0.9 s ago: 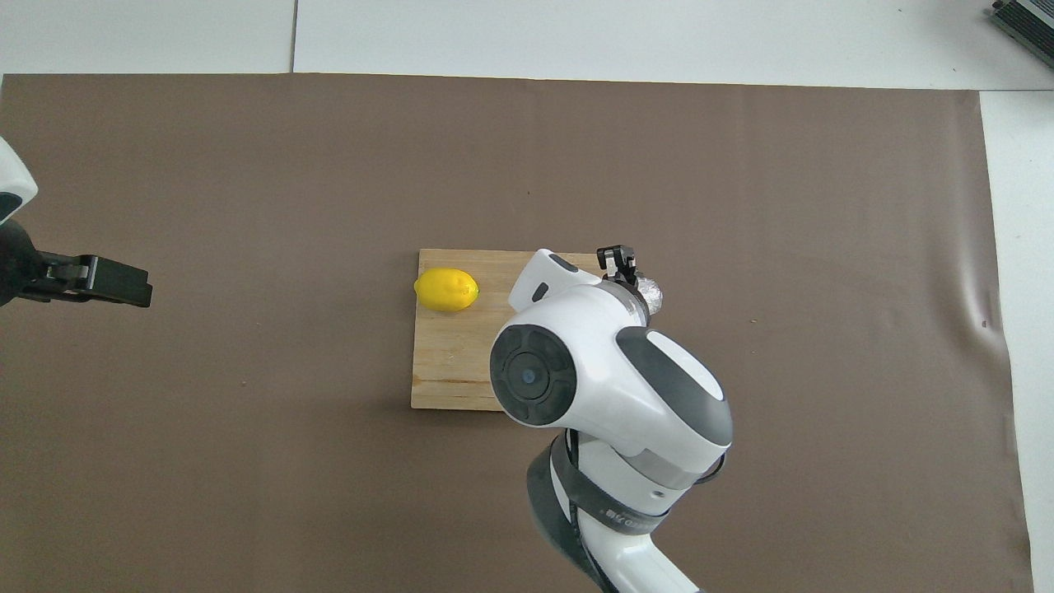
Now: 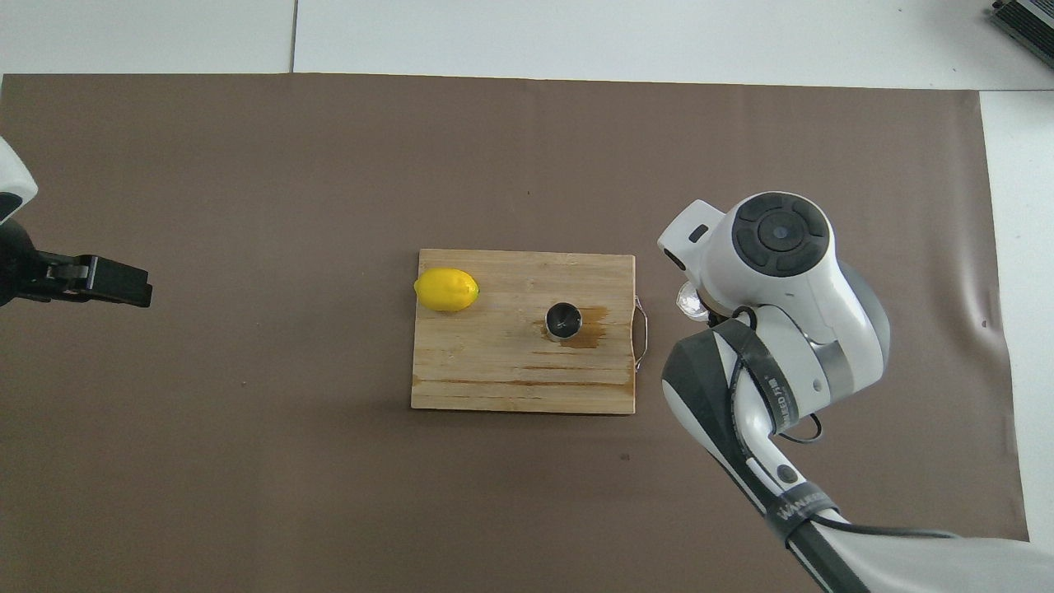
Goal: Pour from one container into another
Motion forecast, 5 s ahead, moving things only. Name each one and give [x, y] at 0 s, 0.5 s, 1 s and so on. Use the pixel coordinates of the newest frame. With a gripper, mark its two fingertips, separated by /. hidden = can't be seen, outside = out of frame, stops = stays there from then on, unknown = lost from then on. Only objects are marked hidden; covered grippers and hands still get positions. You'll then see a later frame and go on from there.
small clear glass cup: [698, 300] [746, 314] [771, 328] [789, 340] [800, 343] stops
robot's right gripper: [713, 283]/[715, 317] [748, 297]/[753, 329] [767, 311]/[774, 342] [782, 322]/[790, 353] [798, 323]/[808, 358] [807, 312]/[823, 367] [834, 295]/[849, 356] [836, 263]/[831, 329] [871, 224]/[829, 286] [905, 219]/[827, 250] [939, 250]/[849, 252]

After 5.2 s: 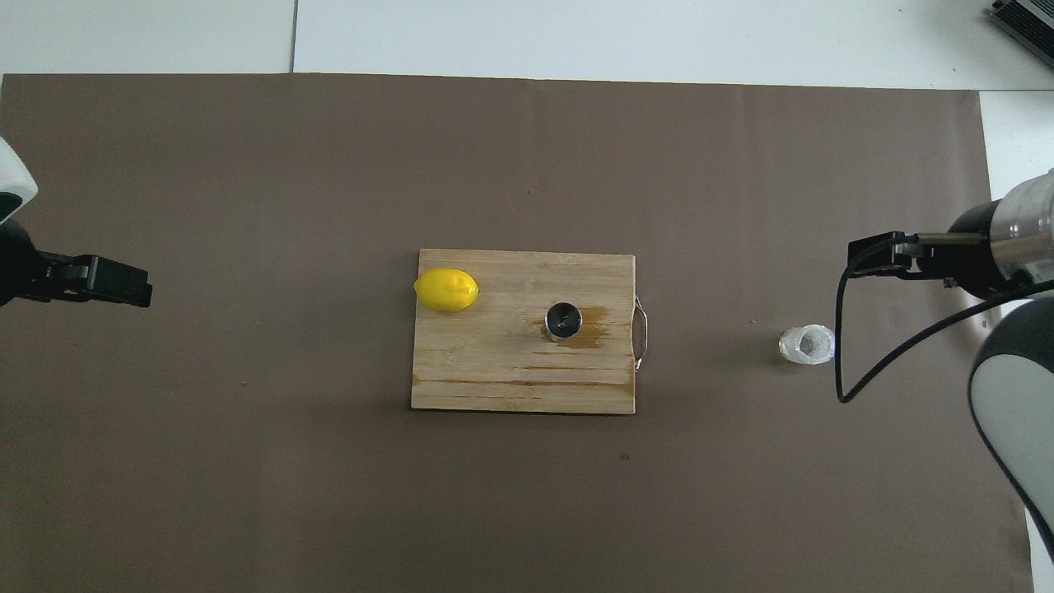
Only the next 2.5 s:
robot's right gripper: [945, 273]/[855, 266] [958, 309]/[866, 298] [970, 300]/[878, 289] [990, 302]/[898, 288] [1018, 311]/[926, 294] [1007, 313]/[915, 298]

